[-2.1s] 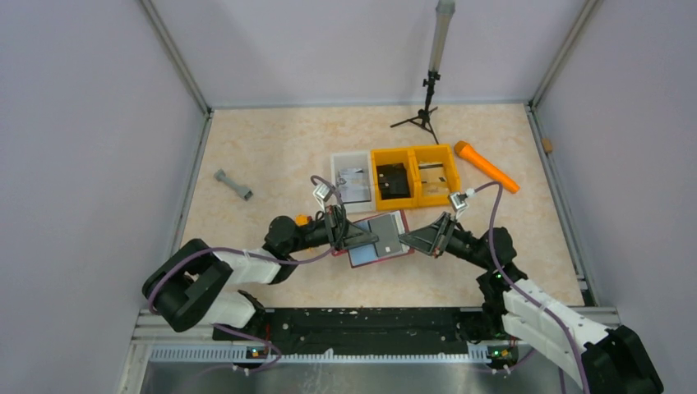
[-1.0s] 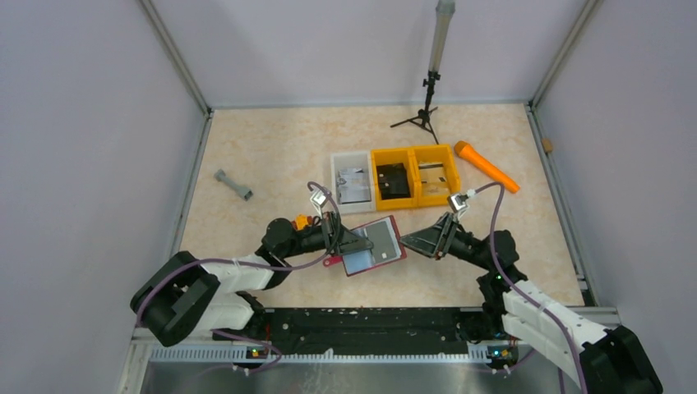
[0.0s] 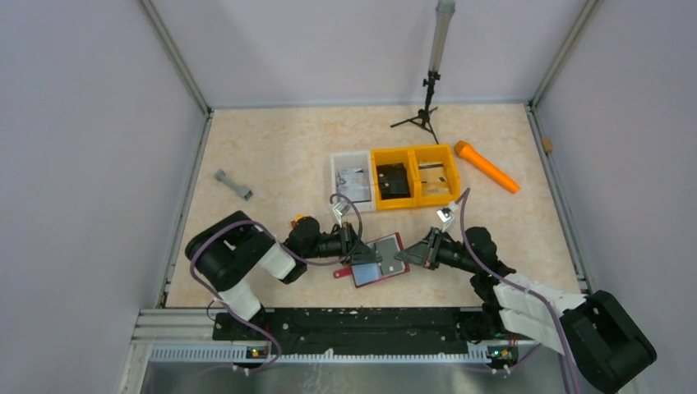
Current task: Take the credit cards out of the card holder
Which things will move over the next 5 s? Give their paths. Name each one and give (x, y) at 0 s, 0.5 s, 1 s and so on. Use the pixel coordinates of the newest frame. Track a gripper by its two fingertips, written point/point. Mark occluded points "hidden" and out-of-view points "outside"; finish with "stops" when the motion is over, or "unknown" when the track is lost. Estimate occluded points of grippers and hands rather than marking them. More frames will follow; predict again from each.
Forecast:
robot's right gripper: (396, 255)/(397, 255) (400, 260)/(400, 260) (402, 268)/(404, 268) (400, 270)/(401, 270) (401, 270)/(401, 270) (401, 270)/(401, 270) (401, 270)/(401, 270) (402, 268)/(402, 268) (401, 268)/(402, 268) (399, 267)/(399, 267) (395, 265)/(396, 265)

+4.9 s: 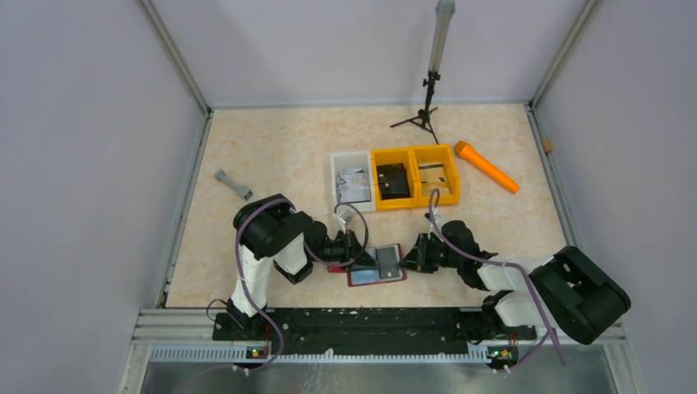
red card holder: (377, 264) (377, 262) (378, 259) (380, 260) (381, 261) (381, 253) (379, 243) (380, 239) (384, 232) stops
robot's left gripper: (382, 264)/(382, 264) (382, 264)/(382, 264) (381, 260)/(381, 260) (381, 258)/(381, 258) (377, 263)/(377, 263) (367, 264)/(371, 262) (348, 247)/(360, 248) (361, 244)/(364, 245) (364, 244)/(364, 244) (365, 244)/(365, 244) (366, 249)/(366, 249)
robot's right gripper: (396, 265)/(396, 265) (393, 262)/(400, 261) (397, 255)/(398, 255) (396, 254)/(397, 254) (399, 256)/(399, 256) (403, 244)/(404, 244) (400, 237)/(400, 237) (397, 232)/(397, 232) (394, 233)/(395, 233) (392, 239)/(393, 238) (394, 232)/(397, 230)

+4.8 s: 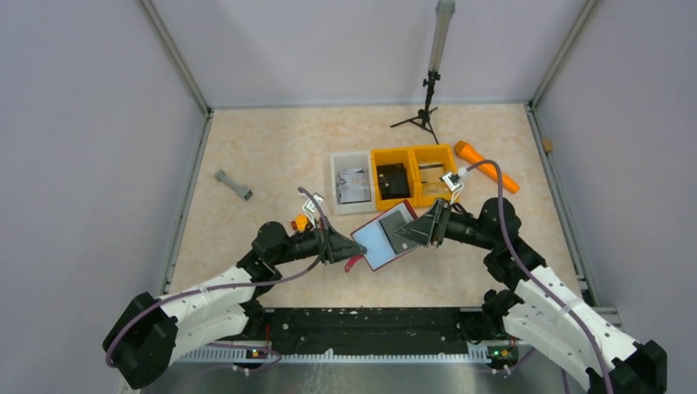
red card holder: (388, 235) (388, 236) (388, 237) (387, 238) (387, 238) (387, 235) (391, 232) (395, 230) (396, 226) (397, 222) (396, 230)
robot's left gripper: (366, 249)/(366, 249) (366, 250)/(366, 250) (365, 251)/(365, 251) (365, 251)/(365, 251) (364, 251)/(364, 251) (364, 248)/(364, 248) (359, 242)/(367, 246) (373, 231)/(380, 232) (390, 225)/(394, 225) (396, 219)/(398, 219) (395, 229)/(397, 228)

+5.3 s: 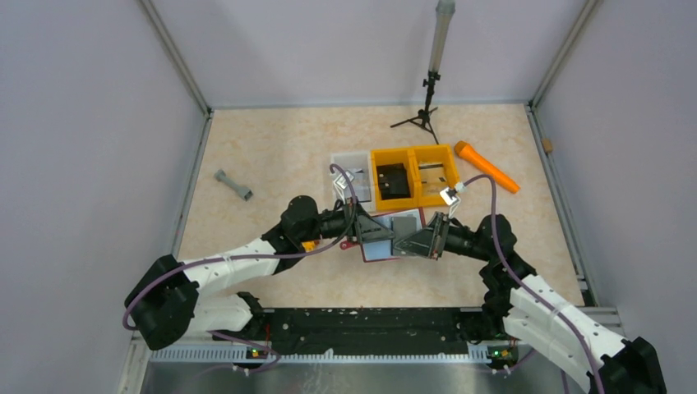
red card holder: (394, 236) (393, 237) (393, 238) (395, 239) (396, 240) (398, 244) (398, 249) stops
robot's left gripper: (395, 235)/(395, 234) (397, 237)/(397, 236) (401, 238)/(401, 237) (403, 242)/(403, 241) (405, 241)/(405, 241) (404, 242)/(404, 242) (397, 249)/(397, 249) (388, 249)/(388, 249) (383, 250)/(383, 250) (390, 251)/(390, 251) (393, 252)/(393, 252)
robot's right gripper: (394, 244)/(394, 244) (390, 249)/(390, 248) (389, 254)/(389, 254) (389, 260)/(389, 259) (390, 260)/(390, 259) (394, 258)/(394, 256) (398, 251)/(398, 250) (399, 248)/(399, 248) stops

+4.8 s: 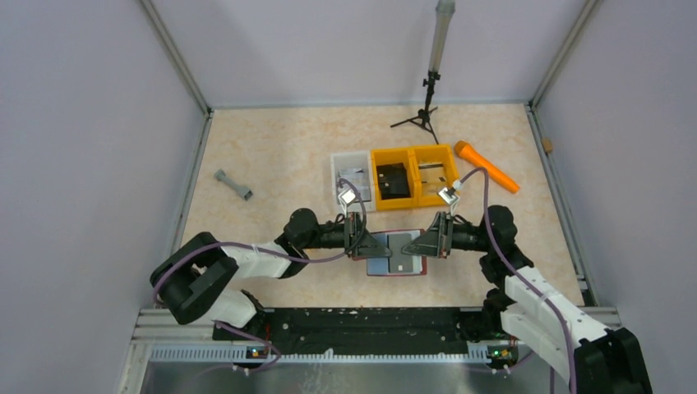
red card holder: (395, 253) (396, 250) (396, 248) (395, 248) (395, 248) (395, 248) (394, 246) (392, 244) (388, 242) stops
robot's left gripper: (392, 252)/(392, 252) (394, 250)/(394, 250) (390, 246)/(390, 246) (386, 247)/(386, 247) (379, 248)/(379, 248) (357, 249)/(365, 252) (362, 242)/(367, 249) (369, 236)/(363, 246) (377, 238)/(376, 239) stops

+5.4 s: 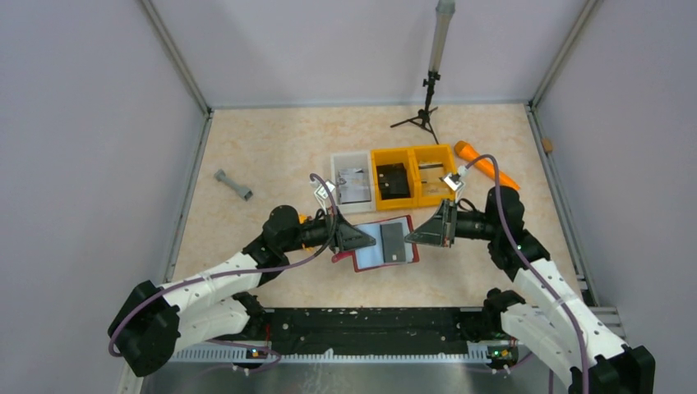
robot's right gripper: (405, 237)/(405, 237) (390, 239)/(390, 239) (393, 234)/(393, 234) (394, 234)/(394, 234) (394, 234)/(394, 234) (408, 227)/(419, 222) (374, 249)/(379, 244) (378, 245)/(382, 243) (375, 246)/(375, 246) (382, 241)/(382, 241) (388, 244)/(388, 244)

